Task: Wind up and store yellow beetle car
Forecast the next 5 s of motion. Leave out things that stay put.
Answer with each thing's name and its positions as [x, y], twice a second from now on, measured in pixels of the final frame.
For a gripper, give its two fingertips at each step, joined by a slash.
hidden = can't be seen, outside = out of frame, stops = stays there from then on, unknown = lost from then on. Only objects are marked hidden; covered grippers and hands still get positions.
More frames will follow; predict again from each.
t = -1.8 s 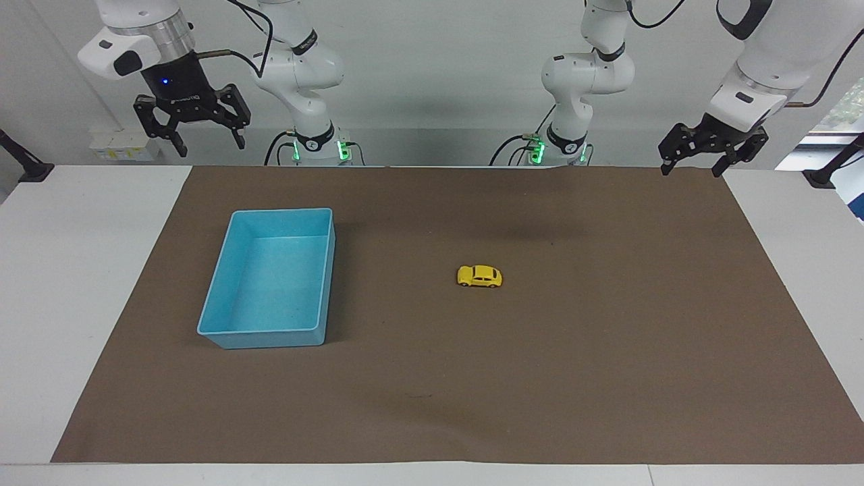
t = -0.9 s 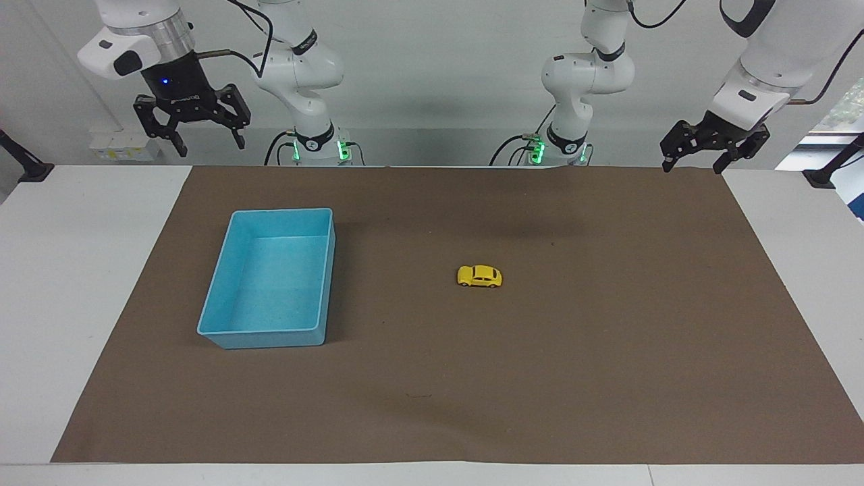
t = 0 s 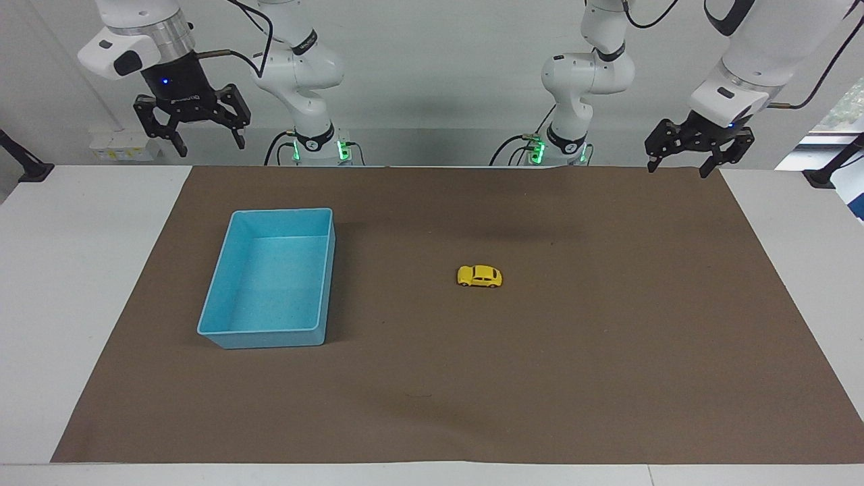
robot's left gripper: [642, 167]/[691, 174] [617, 160]/[664, 178] [599, 159]/[630, 191] [576, 176]/[596, 210] [550, 194]/[564, 228] [540, 208]/[552, 241] [510, 237]/[518, 268] [494, 247]/[500, 277] [479, 249]/[484, 279] [473, 253]/[477, 282] [476, 263]/[479, 281]

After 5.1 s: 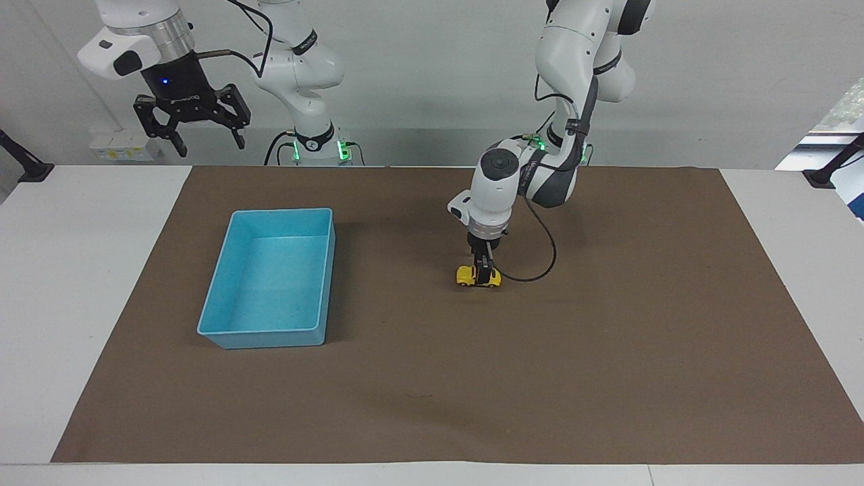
yellow beetle toy car: [479, 277] [478, 273] [485, 276] [495, 278] [510, 280] [519, 280] [527, 281] [515, 281] [462, 279] [388, 277] [356, 277]
robot's left gripper: [477, 266]/[479, 279] [477, 266]/[479, 280] [483, 268]/[486, 282] [495, 272]/[497, 286] [509, 273]/[512, 288] [521, 275]/[523, 289] [530, 276]/[532, 291] [527, 266]/[532, 291] [541, 250]/[557, 281] [550, 257]/[589, 272] [603, 249]/[647, 255]
robot's right gripper: [186, 153]/[240, 146] [186, 153]/[240, 146] [186, 153]/[240, 146] [186, 153]/[240, 146] [186, 153]/[240, 146] [187, 153]/[241, 146] [188, 153]/[242, 146] [189, 153]/[243, 146] [191, 153]/[244, 146] [203, 153]/[254, 141] [223, 156]/[270, 135]

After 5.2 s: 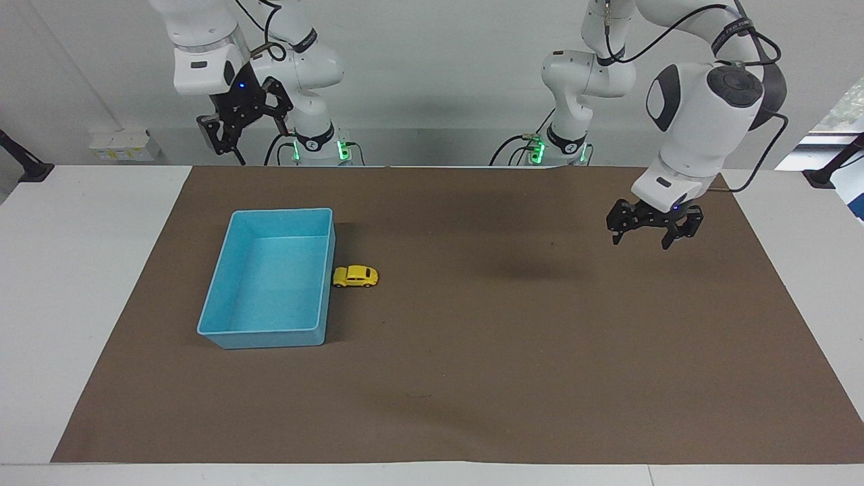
robot's left gripper: [620, 241]/[665, 244] [673, 224]/[718, 223] [676, 196]/[722, 195] [674, 194]/[720, 193] [674, 193]/[720, 192] [676, 193]/[721, 191] [669, 188]/[714, 187] stops
robot's right gripper: [244, 162]/[284, 136] [271, 174]/[297, 142] [306, 201]/[323, 168] [325, 231]/[337, 196] [340, 250]/[349, 218] [344, 265]/[353, 234] [354, 280]/[362, 250] [352, 281]/[357, 258] [351, 282]/[354, 267] [353, 282]/[355, 268] [360, 277]/[362, 263]

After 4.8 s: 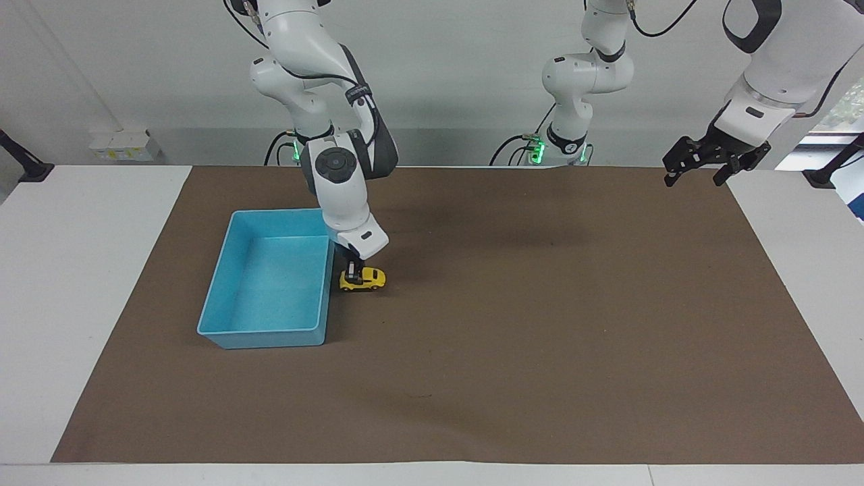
yellow beetle toy car: [362, 279] [356, 258] [339, 249] [281, 258] [278, 268] [280, 270] [284, 273] stops
robot's right gripper: [357, 283]/[359, 270] [353, 264]/[356, 250] [309, 257]/[311, 242] [266, 265]/[269, 250] [274, 272]/[277, 258] [277, 276]/[280, 258] [268, 279]/[278, 246] [235, 252]/[268, 221] [209, 212]/[259, 193] [201, 184]/[253, 179] [189, 164]/[241, 162]

